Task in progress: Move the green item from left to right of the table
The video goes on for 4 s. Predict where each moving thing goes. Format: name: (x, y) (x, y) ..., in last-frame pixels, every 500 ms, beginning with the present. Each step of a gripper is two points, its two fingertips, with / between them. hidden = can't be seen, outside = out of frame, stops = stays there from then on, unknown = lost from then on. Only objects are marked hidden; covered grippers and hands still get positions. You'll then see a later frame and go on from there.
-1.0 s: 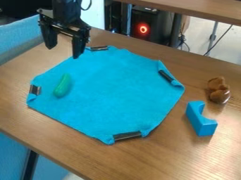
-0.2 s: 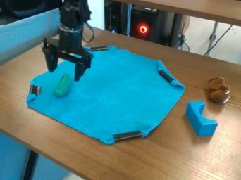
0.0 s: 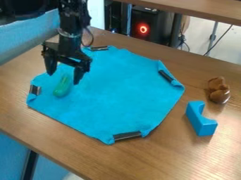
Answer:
green toy cucumber: (63, 86) (63, 86) (63, 85) (79, 89) (96, 92) (144, 137) (186, 168) (200, 169) (200, 167)
black robot gripper: (50, 76)/(75, 85) (50, 81)/(75, 90) (57, 85)/(70, 90) (75, 86)/(88, 93) (93, 88)/(106, 97) (138, 132)/(151, 143) (179, 163)/(193, 175) (177, 154)/(206, 174) (165, 133)/(201, 154)

